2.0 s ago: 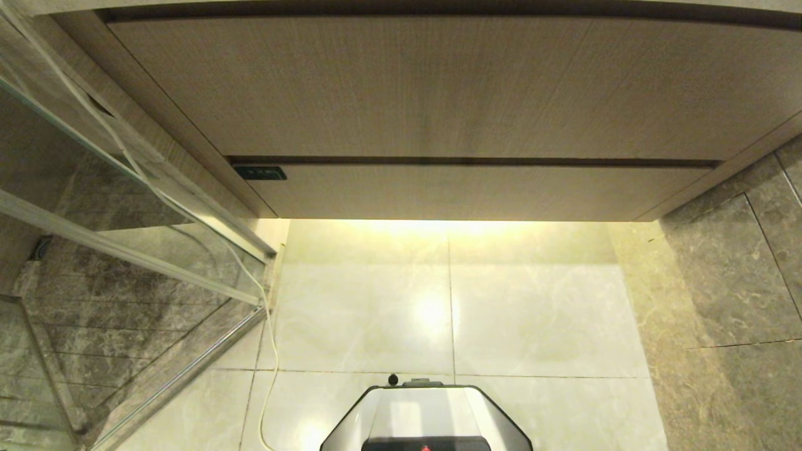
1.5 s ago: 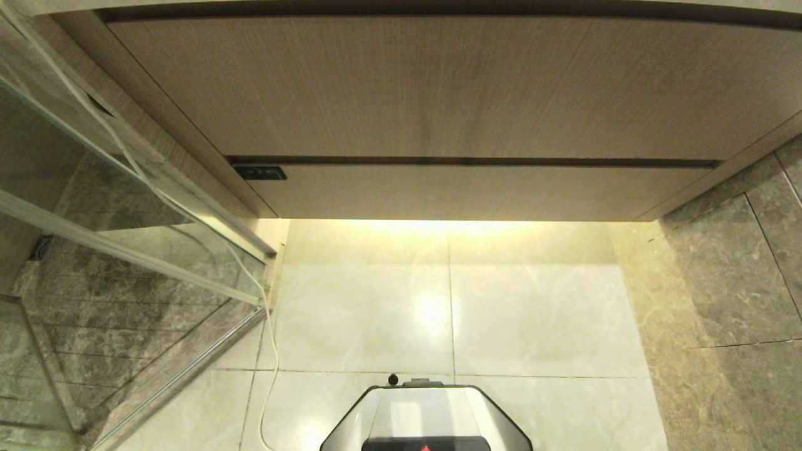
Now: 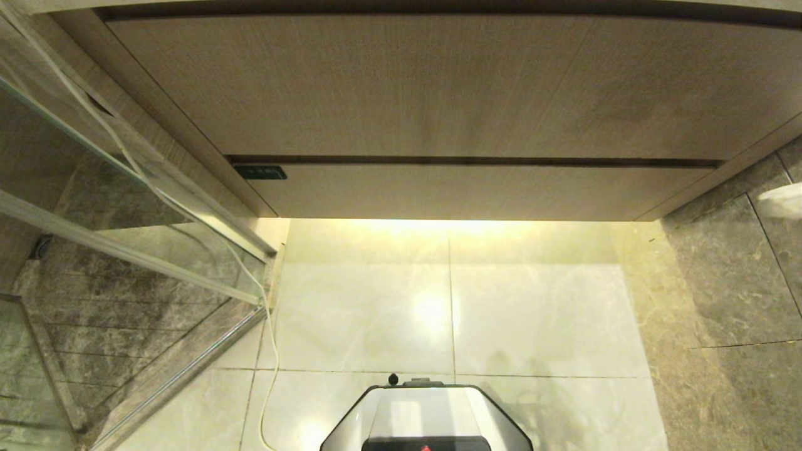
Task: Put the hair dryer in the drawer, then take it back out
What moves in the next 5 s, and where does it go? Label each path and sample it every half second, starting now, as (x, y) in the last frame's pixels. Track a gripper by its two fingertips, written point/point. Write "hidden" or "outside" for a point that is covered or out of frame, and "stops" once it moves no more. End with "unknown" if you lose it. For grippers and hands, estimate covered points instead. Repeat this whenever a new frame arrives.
robot's right gripper: (762, 194)/(761, 190) (595, 298)/(602, 253) (560, 258)/(583, 204) (526, 239)/(553, 188) (518, 232)/(539, 179) (512, 221)/(531, 170) (503, 213)/(522, 164) (498, 208)/(517, 161) (497, 203)/(517, 158) (497, 216)/(515, 172) (509, 232)/(525, 188)

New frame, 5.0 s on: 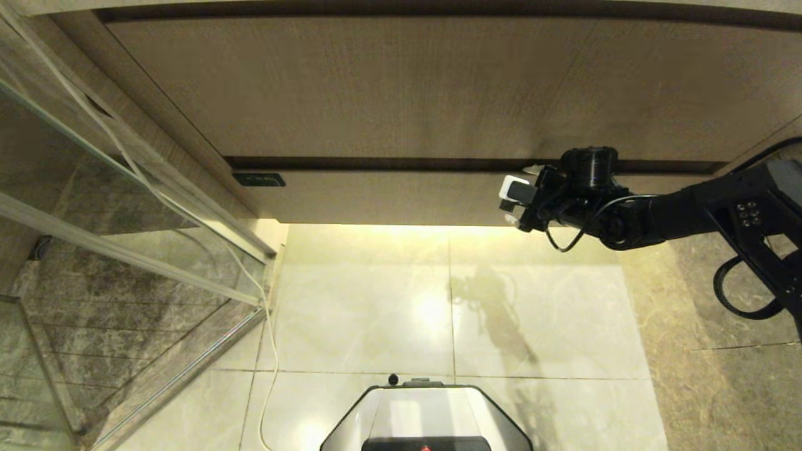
robot's right gripper: (509, 232)/(525, 188) (515, 243)/(530, 198) (521, 231)/(539, 183) (513, 203)/(534, 148) (511, 211)/(529, 160) (508, 224)/(524, 176) (510, 215)/(526, 167) (511, 209)/(529, 162) (507, 214)/(524, 169) (517, 231)/(534, 187) (521, 230)/(540, 187)

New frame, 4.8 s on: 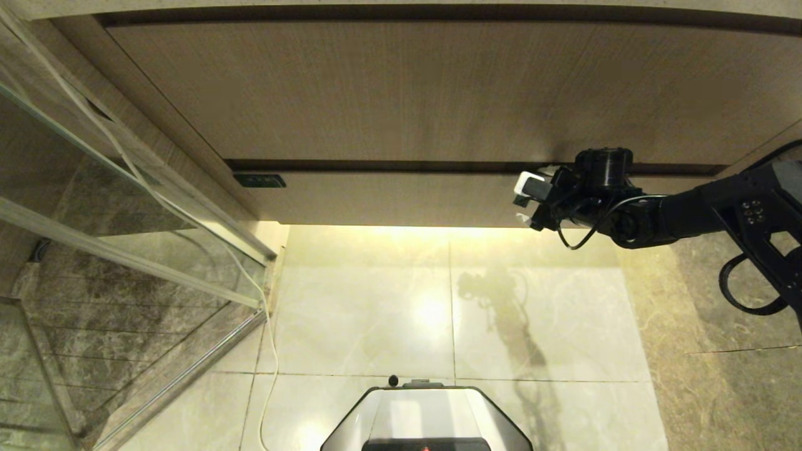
wooden drawer: (466, 198) (467, 204) (467, 211) (467, 213) (467, 214) (468, 218) (469, 226) (470, 236) (471, 246) (474, 260) (476, 275)
robot's right gripper: (521, 228)/(541, 185) (526, 245)/(544, 201) (529, 260)/(546, 214) (550, 246)/(570, 192) (632, 282)/(649, 230) (606, 218)/(607, 216) (575, 211)/(576, 210) (577, 228)/(577, 227) (588, 239)/(588, 238) (644, 245)/(646, 244) outside

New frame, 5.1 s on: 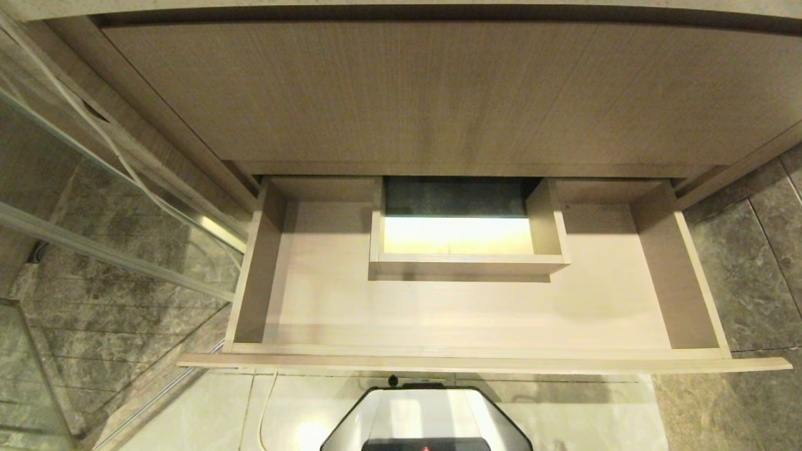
wooden drawer: (476, 279) (476, 279) (476, 279) (476, 279) (479, 281) (497, 290) (493, 298) (492, 306) (524, 318) (573, 339) (584, 346)
white hair dryer: hidden hidden hidden hidden hidden (407, 4) (396, 22) (393, 40) (495, 61) (628, 100) (654, 109)

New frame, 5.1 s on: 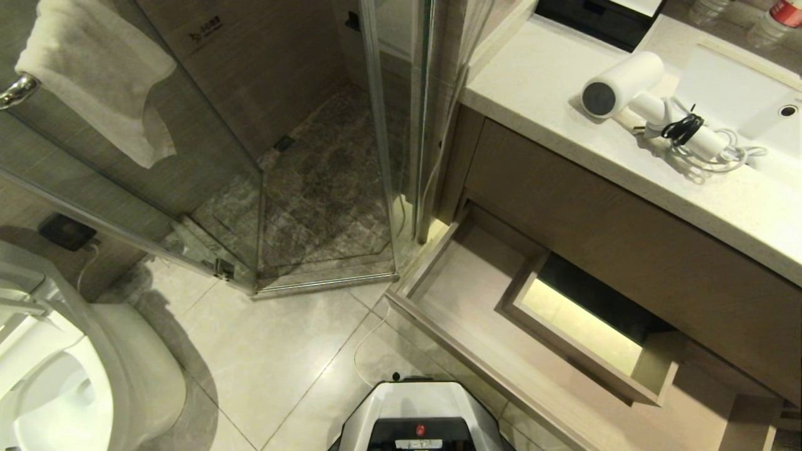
wooden drawer: (586, 347) (586, 347) (587, 349) (590, 357) (585, 369) (569, 379) (558, 386) stops
white hair dryer: (659, 110) (659, 110) (661, 114) (669, 131) (689, 171) (710, 215) (718, 239) stops

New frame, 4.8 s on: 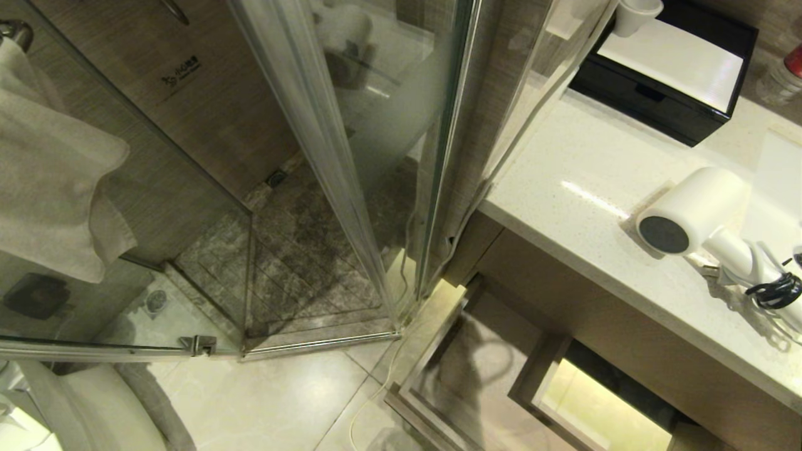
white hair dryer: (722, 239) (722, 239) (722, 239) (722, 239) (722, 239) (722, 239) (722, 239) (721, 238) (719, 237) (725, 236) (741, 237)
robot's right gripper: outside (745, 260)/(786, 205) (781, 231)/outside (788, 263)/outside (787, 312)/outside (740, 304)/(800, 244) (697, 288)/(755, 233) (662, 262)/(719, 213) (656, 262)/(711, 215) (673, 250)/(698, 229) (701, 249)/(722, 232)

